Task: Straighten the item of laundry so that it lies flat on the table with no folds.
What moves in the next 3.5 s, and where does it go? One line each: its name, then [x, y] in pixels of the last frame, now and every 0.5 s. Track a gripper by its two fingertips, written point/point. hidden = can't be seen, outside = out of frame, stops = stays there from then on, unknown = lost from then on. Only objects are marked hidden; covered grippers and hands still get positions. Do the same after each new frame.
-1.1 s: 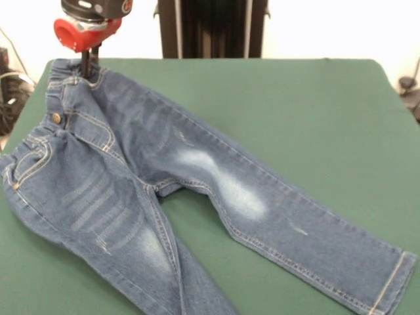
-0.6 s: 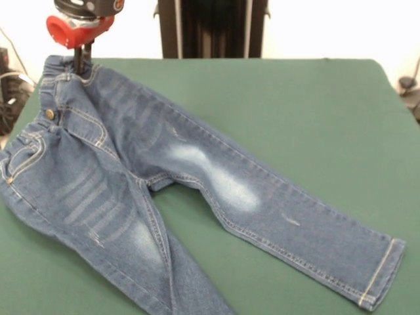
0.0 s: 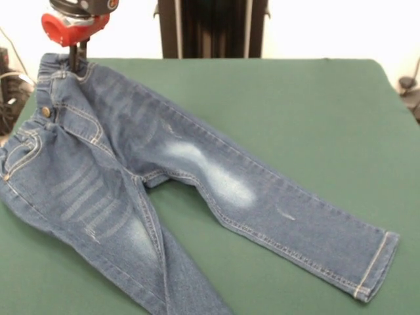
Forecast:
blue denim jeans: [165, 190] [165, 199] stops
gripper: [77, 66]/[77, 66] [53, 64]/[71, 55] [50, 58]/[69, 50] [66, 56]/[84, 48] [67, 62]/[87, 54] [60, 82]/[82, 73] [67, 101]/[91, 92] [93, 114]/[118, 104]

